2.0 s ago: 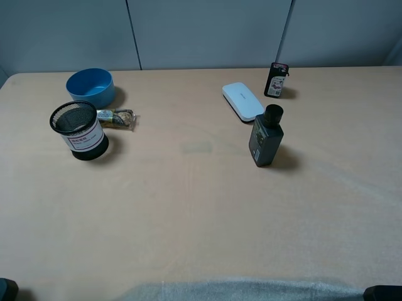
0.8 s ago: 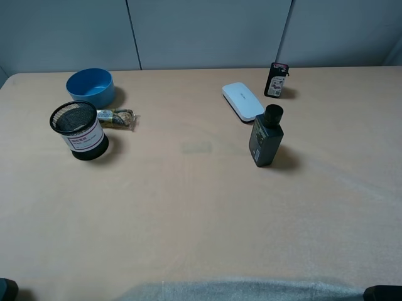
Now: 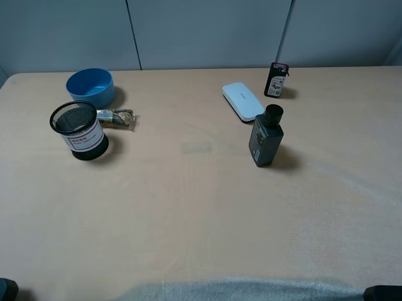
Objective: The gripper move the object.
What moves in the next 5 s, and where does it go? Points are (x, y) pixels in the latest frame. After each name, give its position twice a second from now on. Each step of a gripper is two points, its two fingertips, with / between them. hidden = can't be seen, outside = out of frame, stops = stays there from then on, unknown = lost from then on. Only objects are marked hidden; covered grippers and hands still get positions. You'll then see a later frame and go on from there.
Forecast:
black two-finger gripper: outside outside (278, 50)/(337, 51) (264, 81)/(324, 76) (255, 98)/(312, 92) (246, 116)/(300, 110) (241, 130)/(293, 123) (237, 136)/(287, 128) (236, 143)/(283, 134) (237, 148)/(282, 138) (241, 148)/(278, 140)

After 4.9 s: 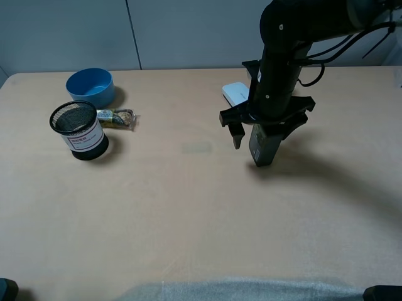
dark green bottle with black cap: (266, 136) (265, 136) (263, 133) (261, 105) (258, 74) (245, 8) (202, 0) (148, 31) (120, 85) (113, 119) (122, 127)
black two-finger gripper: (237, 149)/(281, 139) (249, 148)/(273, 141) (252, 142)/(269, 137) (251, 115)/(269, 110) (248, 84)/(268, 79) (234, 9)/(256, 9) (194, 3)/(214, 0) (142, 41)/(160, 31) (116, 99)/(131, 87) (111, 133)/(125, 121) (120, 141)/(134, 128)

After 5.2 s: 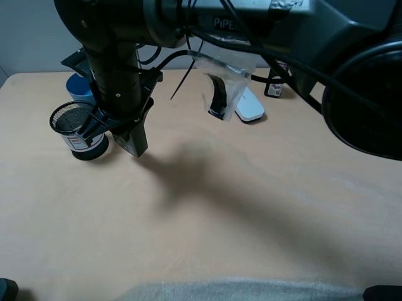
dark green bottle with black cap: (126, 126) (133, 129) (136, 132) (136, 136) (136, 137) (135, 140) stops
black two-finger gripper: (124, 140)/(138, 127) (131, 143)/(143, 130) (135, 146)/(147, 133) (135, 150)/(147, 137) (135, 151)/(147, 138) (132, 153)/(149, 134) (124, 162)/(156, 126) (146, 101)/(180, 74) (169, 39)/(204, 21) outside outside

